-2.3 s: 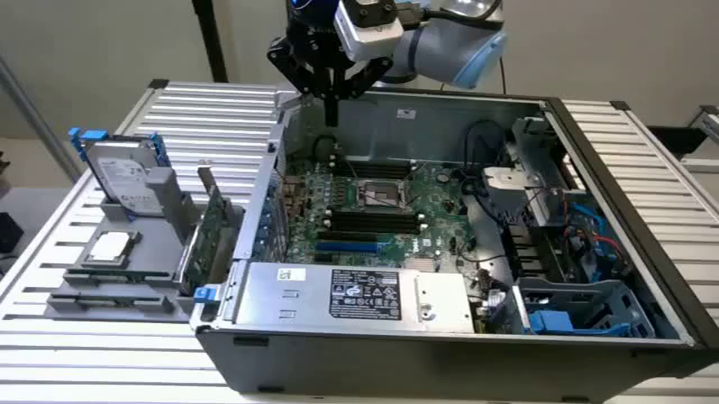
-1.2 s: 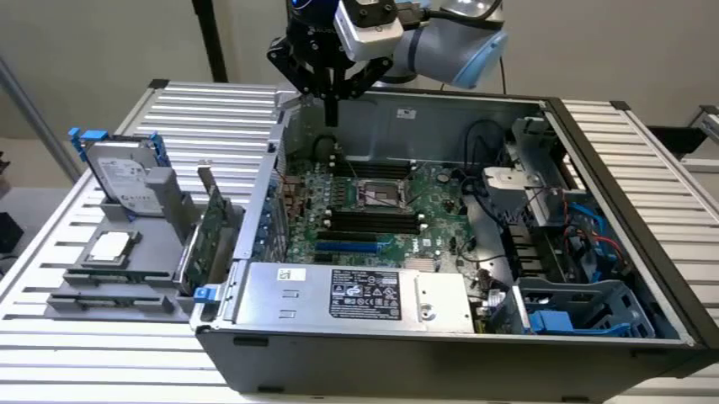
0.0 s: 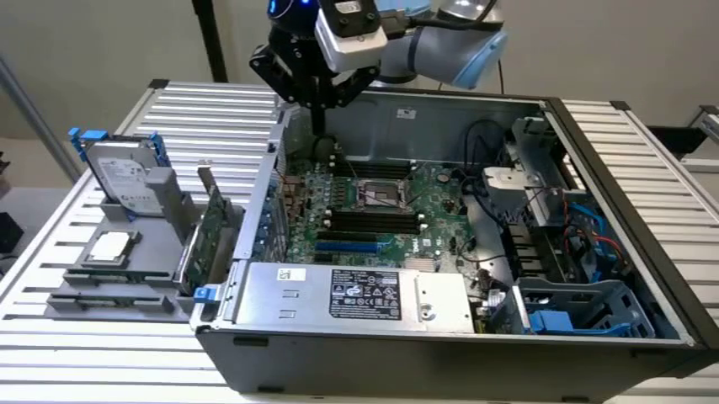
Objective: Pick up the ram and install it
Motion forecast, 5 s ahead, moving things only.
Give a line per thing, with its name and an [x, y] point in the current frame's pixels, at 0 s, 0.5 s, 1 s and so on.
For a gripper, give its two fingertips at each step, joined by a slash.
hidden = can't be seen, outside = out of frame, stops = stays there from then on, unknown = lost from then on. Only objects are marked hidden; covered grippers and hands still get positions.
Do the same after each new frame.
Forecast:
gripper: [321, 130]/[321, 130] [305, 136]/[305, 136] [286, 141]/[286, 141] [267, 146]/[267, 146] [247, 151]/[247, 151] [226, 155]/[226, 155] [205, 159]/[205, 159] [184, 164]/[184, 164] [162, 168]/[162, 168] [140, 172]/[140, 172] [118, 176]/[118, 176]

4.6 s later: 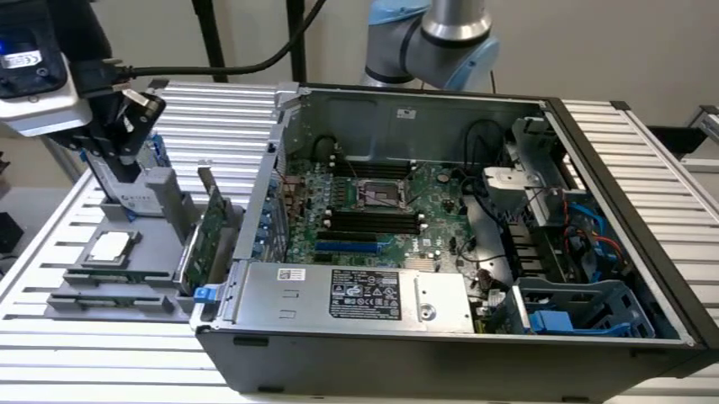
gripper: [136, 173]/[136, 173] [114, 177]/[114, 177] [93, 182]/[93, 182] [71, 186]/[71, 186] [52, 190]/[52, 190] stops

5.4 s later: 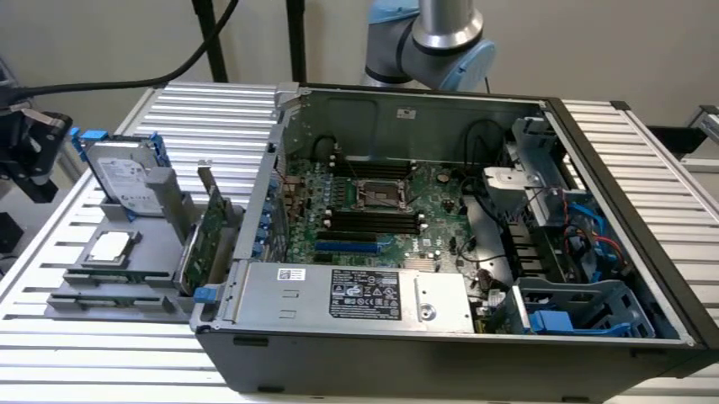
gripper: [51, 193]/[51, 193] [51, 194]/[51, 194] [51, 195]/[51, 195] [52, 197]/[52, 197] [52, 198]/[52, 198] [53, 200]/[53, 200] [53, 202]/[53, 202] [54, 204]/[54, 204] [54, 206]/[54, 206] stops

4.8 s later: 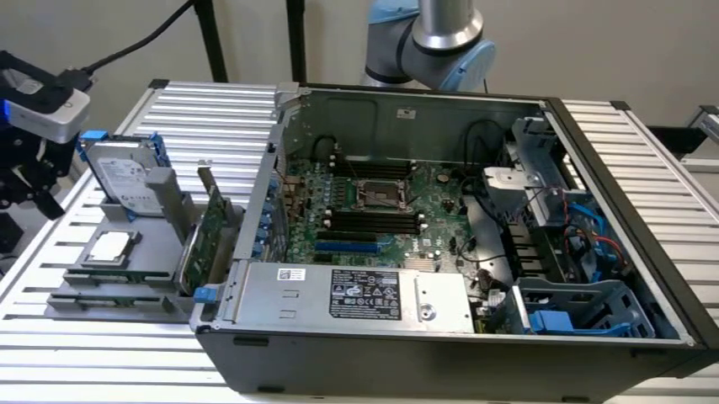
gripper: [56, 210]/[56, 210] [56, 213]/[56, 213] [57, 215]/[57, 215] [58, 218]/[58, 218] [59, 220]/[59, 220] [60, 223]/[60, 223] [62, 226]/[62, 226] [67, 229]/[67, 229] [91, 199]/[50, 257] [93, 208]/[53, 267] [94, 217]/[54, 277]

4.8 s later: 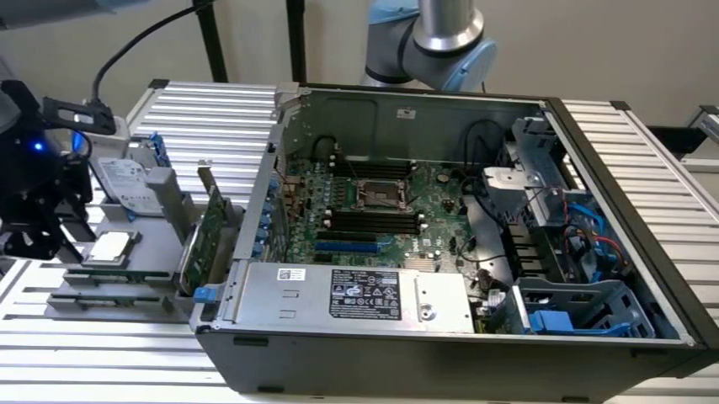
gripper: [93, 213]/[53, 274] [95, 221]/[55, 282] [99, 227]/[60, 288] [103, 232]/[66, 292] [107, 237]/[70, 298] [109, 242]/[74, 303] [112, 248]/[78, 308] [114, 253]/[81, 314] [116, 259]/[83, 319] [118, 264]/[86, 325] [120, 267]/[89, 328]

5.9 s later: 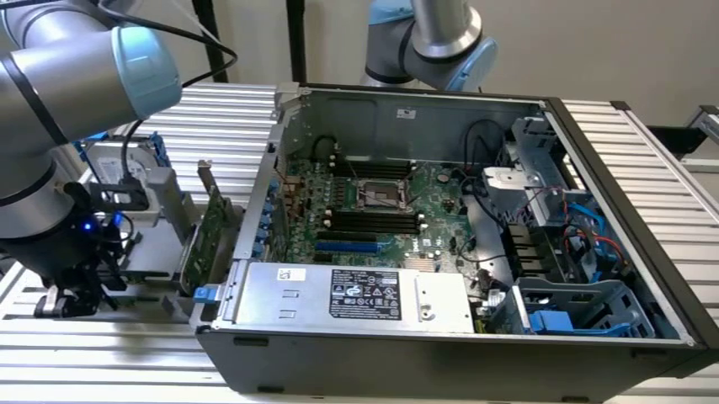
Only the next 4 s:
gripper: [120, 268]/[90, 329] [110, 302]/[110, 302] stops

